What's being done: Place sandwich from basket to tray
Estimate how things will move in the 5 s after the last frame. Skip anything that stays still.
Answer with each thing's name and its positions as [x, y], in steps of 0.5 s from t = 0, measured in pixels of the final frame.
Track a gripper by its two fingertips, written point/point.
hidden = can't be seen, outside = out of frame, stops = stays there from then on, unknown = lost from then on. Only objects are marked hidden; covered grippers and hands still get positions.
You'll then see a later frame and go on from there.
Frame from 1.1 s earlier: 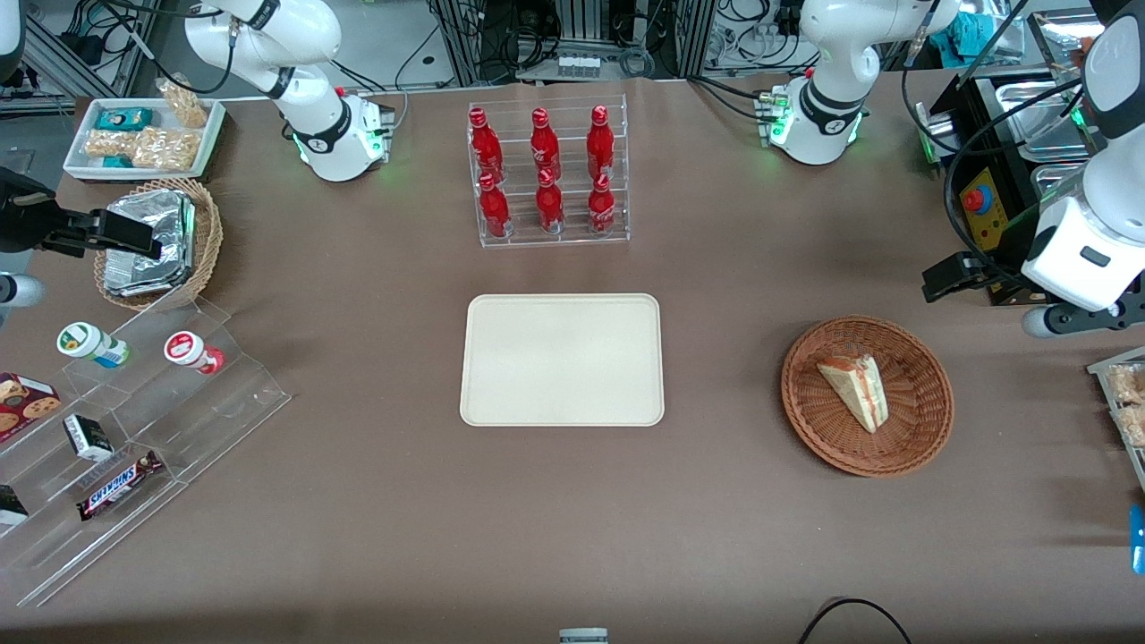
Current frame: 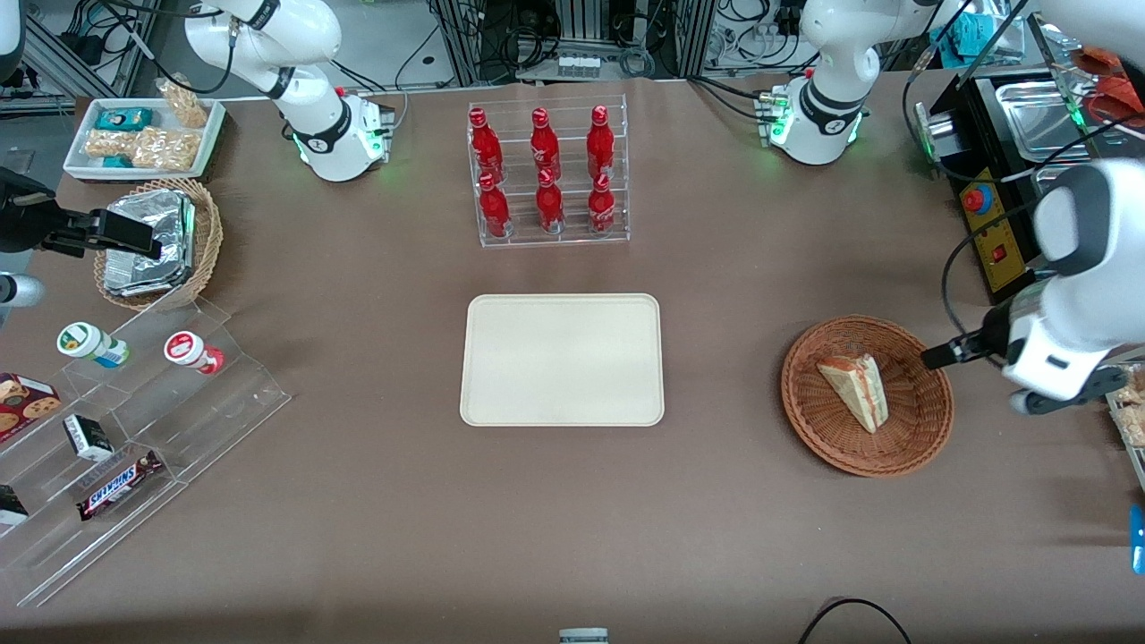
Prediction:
triangular sandwich: [857, 388] [857, 388] [857, 388] [857, 388] [857, 388] [860, 388] [866, 388] hidden hidden [596, 349] [594, 348]
gripper: [927, 359]/[982, 341] [892, 385]/[937, 362] [866, 386]/[907, 361] [850, 384]/[890, 360] [839, 389]/[875, 367] [843, 385]/[865, 372] [855, 379]/[864, 373] [857, 383]/[864, 379] [745, 358]/[754, 356] [630, 336]/[638, 336] [590, 324]/[598, 324]

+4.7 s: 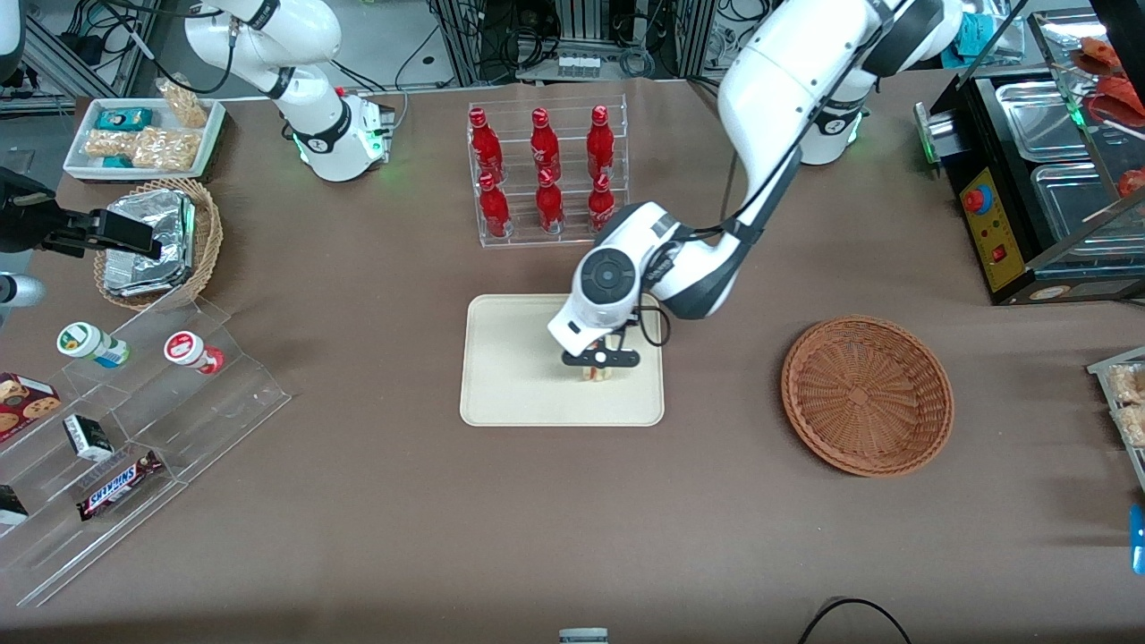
gripper: [595, 326]/[603, 326] [585, 330]/[601, 330] [567, 335]/[607, 334] [593, 344]/[643, 339] [719, 316]/[778, 310] [879, 270]/[945, 266] [916, 269]/[983, 252] [911, 266]/[979, 250] [906, 260]/[972, 244] [915, 255]/[982, 239] [925, 253]/[995, 236]

